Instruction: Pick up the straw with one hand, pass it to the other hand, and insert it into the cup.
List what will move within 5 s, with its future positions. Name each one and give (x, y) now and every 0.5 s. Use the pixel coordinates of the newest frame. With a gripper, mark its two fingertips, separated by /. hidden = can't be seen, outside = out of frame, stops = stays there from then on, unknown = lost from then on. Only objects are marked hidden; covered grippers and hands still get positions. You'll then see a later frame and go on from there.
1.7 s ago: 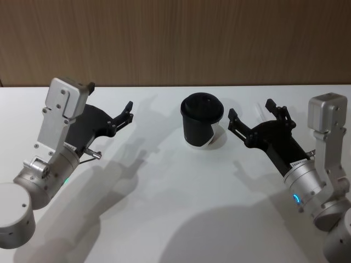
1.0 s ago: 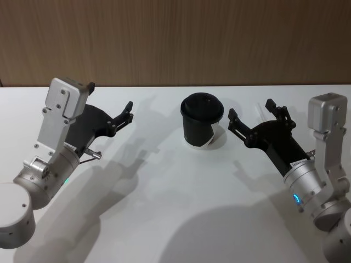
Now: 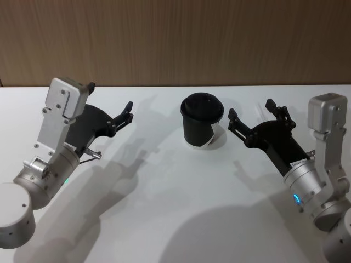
robot's right gripper: (232, 111)/(269, 101) (232, 111)/(269, 101) (232, 111)/(269, 101) (232, 111)/(269, 101) (232, 111)/(269, 101) (234, 115)/(270, 103) (244, 115)/(279, 107) (250, 121)/(284, 114) (257, 128)/(291, 123) (263, 135)/(296, 129) (264, 141)/(296, 133)

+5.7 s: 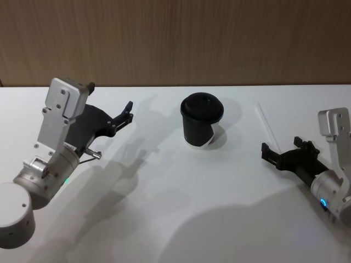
white straw: (270, 130) (270, 130) (270, 130) (270, 130) (268, 129) (268, 128) (271, 115) (275, 84) (269, 57) (248, 47) (232, 45)
robot's right gripper: (265, 145)/(296, 138) (266, 148)/(297, 141) (265, 149)/(296, 141) (271, 148)/(289, 143) (279, 147)/(283, 146) (281, 147)/(282, 147) (284, 138)/(285, 137) (294, 106)/(295, 106) (292, 79)/(293, 79) (274, 70)/(275, 70) (253, 72)/(254, 71)

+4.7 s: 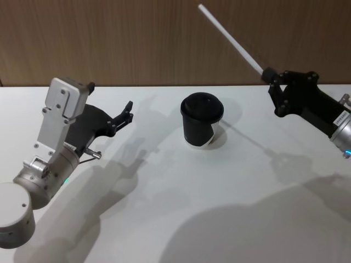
white straw: (238, 45) (228, 45) (217, 45) (209, 45) stops
robot's left gripper: (93, 84)/(130, 103) (93, 84)/(130, 103) (96, 83)/(132, 101) (106, 78)/(141, 93) (124, 67)/(155, 75) (146, 56)/(171, 52) (165, 50)/(187, 41) (179, 47)/(201, 35) (184, 42)/(205, 28) (186, 40)/(206, 24) (188, 37)/(206, 23)
robot's right gripper: (264, 71)/(265, 70) (248, 72)/(249, 71) (242, 73)/(243, 72) stops

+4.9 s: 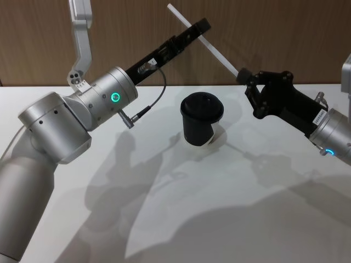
white straw: (208, 45) (208, 45) (207, 48) (206, 48) (203, 48) (202, 46) (198, 39) (200, 35) (205, 37) (203, 41) (201, 47)
robot's left gripper: (187, 38)/(207, 23) (192, 34)/(203, 26) (194, 32)/(197, 30) (194, 32)/(195, 31) (194, 32)/(195, 31) (190, 26)/(191, 25) (188, 13)/(189, 13) (197, 7)/(198, 7) (205, 11)/(207, 12) (205, 16)/(206, 17) (204, 23)/(205, 23)
robot's right gripper: (240, 72)/(240, 71) (240, 72)/(240, 71) (240, 72)/(240, 71) (239, 73)/(240, 71) (232, 77)/(243, 64) (226, 84)/(249, 58) stops

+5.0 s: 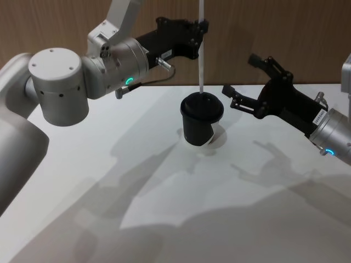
white straw: (201, 47) (202, 48) (203, 48) (205, 48) (207, 48) (208, 50) (210, 51) (210, 54) (210, 59) (207, 78) (204, 90)
robot's left gripper: (204, 23)/(205, 23) (204, 24)/(205, 25) (208, 22)/(209, 23) (211, 23)/(213, 23) (210, 24)/(211, 25) (211, 25)/(213, 26) (212, 27)/(213, 28) (214, 29)/(216, 30) (215, 35)/(216, 36) (213, 37)/(218, 41) (208, 34)/(227, 46)

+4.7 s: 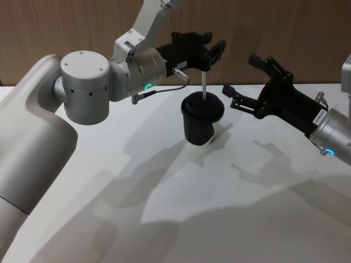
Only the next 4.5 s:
robot's left gripper: (211, 36)/(222, 43) (204, 32)/(230, 49) (201, 31)/(231, 51) (189, 30)/(220, 50) (179, 35)/(211, 55) (183, 36)/(215, 56) (180, 32)/(213, 53) stops
robot's right gripper: (225, 86)/(251, 56) (225, 86)/(251, 56) (225, 86)/(251, 56) (233, 60)/(262, 34) (244, 21)/outside (232, 29)/(263, 9) (226, 32)/(256, 15) (225, 29)/(256, 13) stops

